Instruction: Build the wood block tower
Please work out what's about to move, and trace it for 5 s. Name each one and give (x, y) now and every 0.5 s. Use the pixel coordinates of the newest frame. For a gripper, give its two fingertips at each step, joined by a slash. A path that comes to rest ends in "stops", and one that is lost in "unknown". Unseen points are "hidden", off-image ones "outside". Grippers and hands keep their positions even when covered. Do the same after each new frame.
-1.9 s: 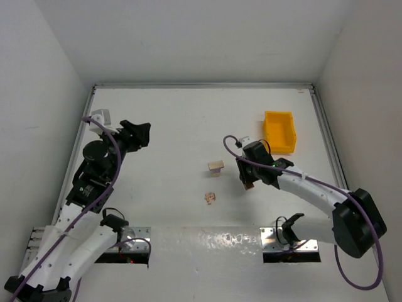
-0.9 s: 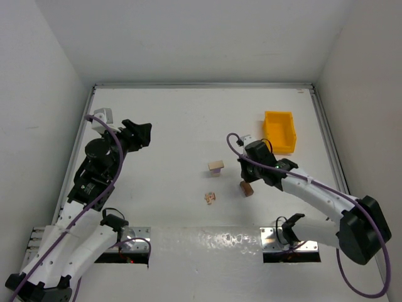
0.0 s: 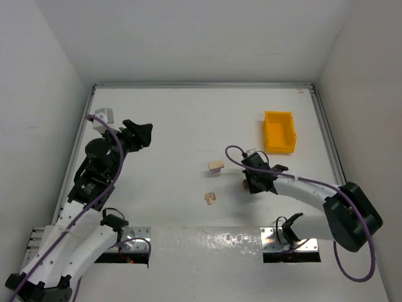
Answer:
robot's left gripper: (134, 126)/(148, 123) (135, 126)/(148, 124) (135, 126)/(149, 124) (135, 126)/(149, 124) (136, 127)/(150, 124) (138, 127)/(152, 125) (139, 135)/(152, 135) (138, 138)/(151, 138) stops
robot's right gripper: (253, 188)/(253, 188) (240, 182)/(258, 176) (241, 180)/(258, 175) (243, 180)/(258, 176) (244, 180)/(256, 176) (235, 152)/(248, 149) (215, 153)/(228, 150) (211, 158)/(224, 155) stops

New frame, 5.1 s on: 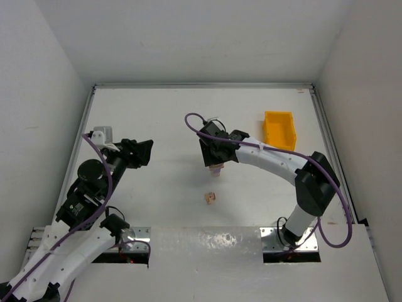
robot's left gripper: (138, 139)/(151, 139) (138, 139)/(151, 139) (138, 139)/(151, 139) (138, 139)/(151, 139) (138, 139)/(151, 139) (138, 139)/(151, 139) (138, 139)/(151, 139) (136, 139)/(150, 138) (157, 144)/(157, 144) (173, 154)/(173, 154) (172, 157)/(172, 157)
robot's right gripper: (210, 160)/(223, 157) (210, 160)/(222, 157) (210, 160)/(222, 157) (211, 162)/(223, 159) (210, 163)/(223, 160) (209, 163)/(223, 159) (209, 162)/(224, 159) (215, 151)/(226, 149) (231, 199)/(234, 198) (215, 200)/(224, 194) (206, 200)/(216, 193)

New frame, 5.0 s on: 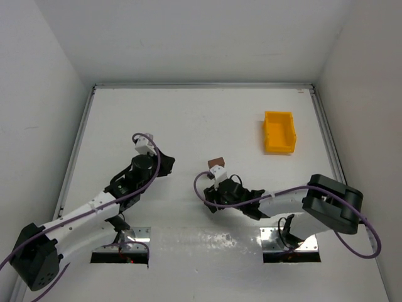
small painted wooden figure: hidden hidden hidden hidden hidden (213, 202) (203, 185) (196, 173) (193, 168) (195, 166) (195, 170)
robot's left gripper: (172, 157)/(173, 157) (169, 154)/(170, 154) (170, 156)/(171, 155) (167, 155)/(173, 155) (167, 157)/(175, 156) (172, 158)/(178, 159) (184, 159)/(188, 163) (180, 156)/(183, 161) (181, 157)/(186, 167) (188, 162)/(190, 170) (190, 167)/(190, 172)
robot's right gripper: (206, 201)/(216, 193) (208, 194)/(218, 189) (211, 197)/(220, 192) (212, 199)/(223, 193) (215, 199)/(221, 196) (211, 206)/(216, 202) (201, 184)/(206, 181) (194, 174)/(196, 173) (192, 167)/(191, 168) (194, 165)/(193, 166) (195, 170)/(194, 172)

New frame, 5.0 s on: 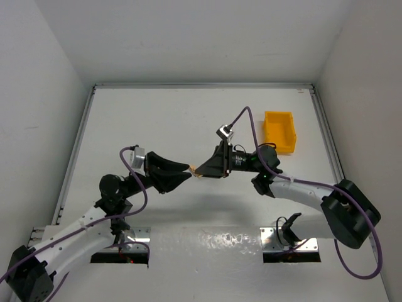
small painted wooden figure: (195, 171) (197, 170) (200, 175) (202, 180) (200, 183) (207, 188) (212, 189) stops
robot's left gripper: (190, 167)/(190, 172) (193, 167)/(194, 169) (198, 171)/(198, 174) (200, 176)/(200, 182) (199, 178)/(199, 188) (196, 172)/(199, 175) (198, 171)/(203, 174) (203, 178)/(208, 179) (208, 182)/(212, 182) (211, 185)/(213, 184) (213, 184)/(214, 184)
robot's right gripper: (195, 170)/(194, 172) (197, 170)/(195, 172) (199, 174)/(197, 175) (200, 180)/(198, 181) (198, 183)/(197, 184) (205, 187)/(208, 185) (211, 189)/(214, 187) (212, 189)/(214, 185) (209, 191)/(212, 187) (207, 191)/(210, 186) (208, 188)/(211, 183)

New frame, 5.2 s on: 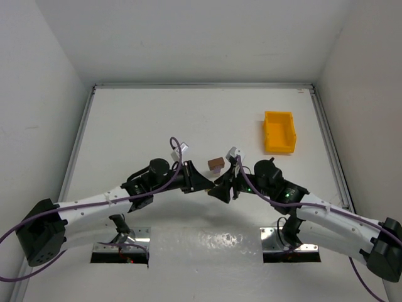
small painted wooden figure: (210, 189) (201, 180) (192, 172) (192, 173) (193, 174) (193, 175) (192, 175) (191, 171) (190, 170) hidden hidden
robot's left gripper: (212, 184)/(213, 184) (205, 181)/(206, 180) (194, 167)/(195, 166) (194, 170)/(194, 169) (194, 170)/(195, 169) (194, 172)/(195, 171) (194, 171)/(195, 170) (194, 165)/(194, 164) (192, 165)/(193, 164) (191, 173)/(192, 172) (191, 173)/(192, 172)
robot's right gripper: (208, 191)/(213, 182) (217, 191)/(220, 184) (207, 189)/(212, 177) (195, 187)/(199, 174) (188, 190)/(190, 178) (189, 184)/(190, 178) (188, 179)/(189, 176) (196, 183)/(198, 169) (195, 180)/(195, 167) (187, 180)/(188, 170) (187, 178)/(187, 171)

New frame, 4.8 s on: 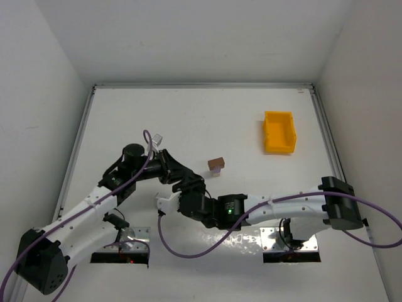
small painted wooden figure: hidden hidden hidden (190, 184) hidden (214, 164) (217, 161) stops
robot's left gripper: (191, 174)/(192, 173) (191, 174)/(192, 173) (189, 177)/(190, 175) (187, 183)/(189, 181) (178, 167)/(182, 164) (161, 150)/(166, 150) (151, 139)/(158, 140) (146, 140)/(153, 140) stops
robot's right gripper: (186, 178)/(187, 172) (187, 178)/(188, 172) (186, 182)/(187, 176) (192, 184)/(192, 184) (200, 184)/(200, 184) (217, 172)/(217, 172) (222, 158)/(222, 158) (219, 158)/(219, 158) stops

